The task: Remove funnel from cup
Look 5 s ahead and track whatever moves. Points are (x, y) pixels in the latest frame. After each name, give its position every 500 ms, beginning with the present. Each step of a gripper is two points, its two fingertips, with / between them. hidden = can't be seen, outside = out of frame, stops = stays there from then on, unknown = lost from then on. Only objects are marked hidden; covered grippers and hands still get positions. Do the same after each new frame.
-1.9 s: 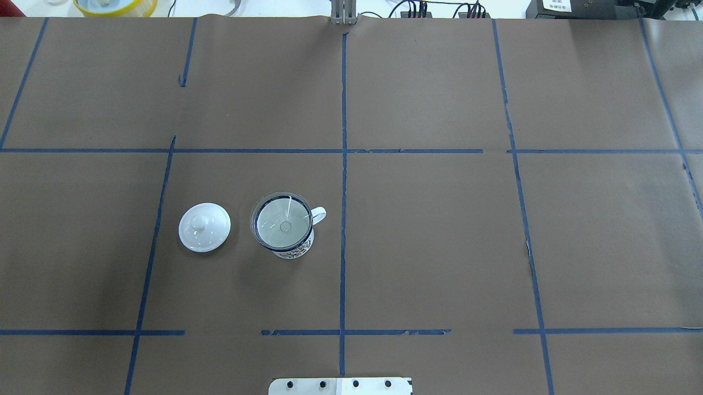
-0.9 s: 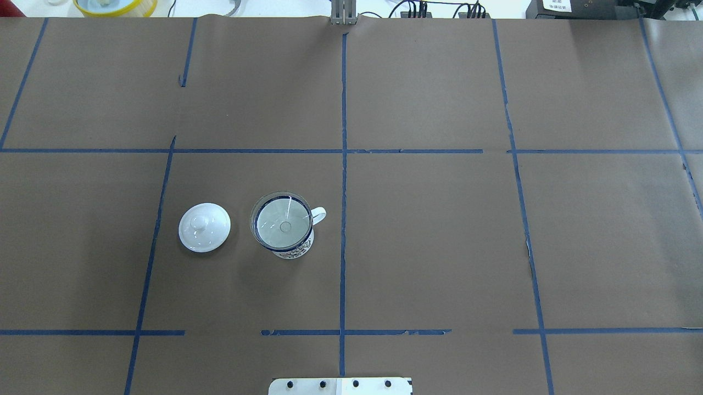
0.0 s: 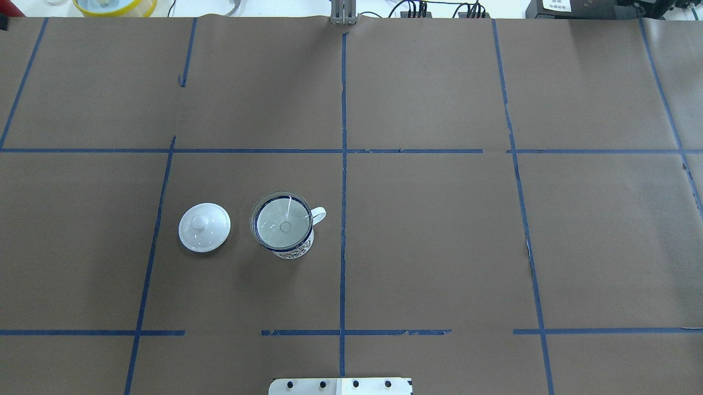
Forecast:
clear glass funnel: (283, 223) (283, 223) (283, 223) (283, 223) (283, 222) (281, 220) (279, 217) (269, 160) (258, 103) (250, 92) (242, 85)
robot's left gripper: outside/(18, 26) (157, 92)/(200, 80) (261, 165)/(306, 150) (290, 195)/(333, 181) (296, 205)/(335, 192) (306, 204)/(319, 200) (302, 205)/(304, 205) (287, 157)/(289, 156) (278, 75)/(280, 74) (259, 54)/(259, 52) (240, 58)/(241, 57)

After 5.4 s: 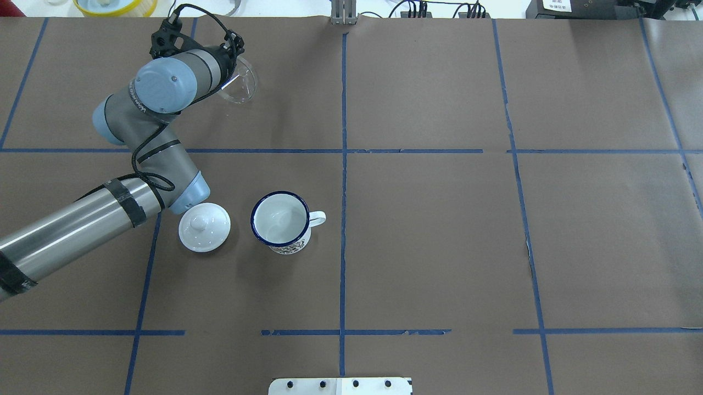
robot's left gripper: (234, 61)/(241, 49) (201, 100)/(233, 80) (148, 129)/(193, 123) (162, 184)/(207, 181) (172, 203)/(215, 202) (178, 207)/(219, 207) (182, 214)/(223, 214) (183, 218)/(224, 218) (183, 220)/(224, 220) (188, 220)/(218, 220) (187, 222)/(214, 222)

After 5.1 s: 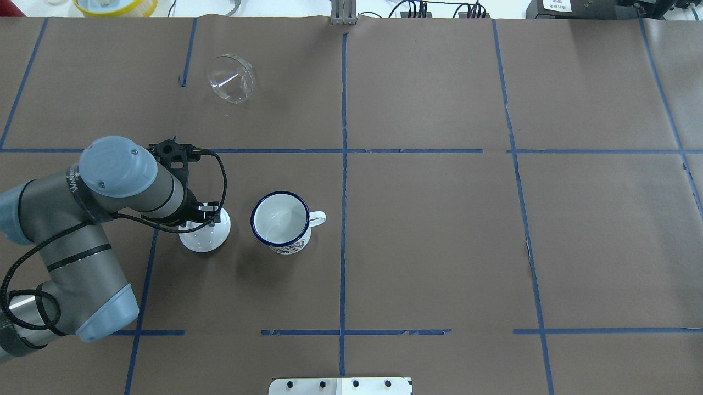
white lid with knob: (204, 227) (206, 225) (211, 217) (242, 203) (275, 212) (279, 220) stops
robot's left gripper: (187, 222)/(214, 222) (195, 221)/(211, 221) (192, 209)/(210, 208) (229, 195)/(248, 192) (264, 204)/(282, 201) (269, 214)/(287, 210) (269, 216)/(287, 212) (270, 215)/(288, 212) (269, 213)/(286, 209) (265, 214)/(288, 209) (250, 205)/(297, 195)

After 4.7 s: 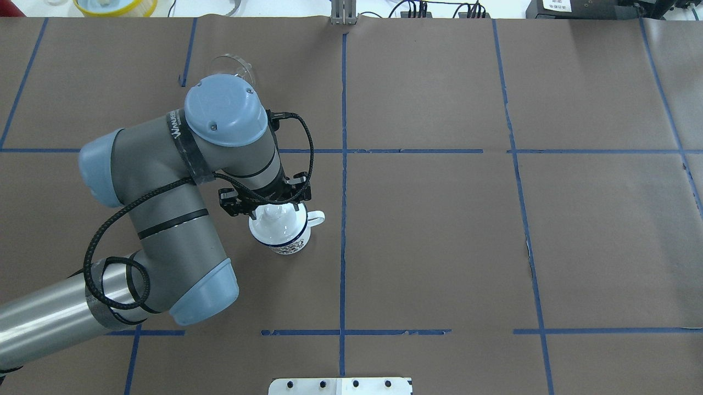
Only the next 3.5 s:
robot's left gripper: (260, 214)/(294, 207) (241, 197)/(290, 187) (152, 136)/(204, 135) outside/(33, 100) outside outside outside outside

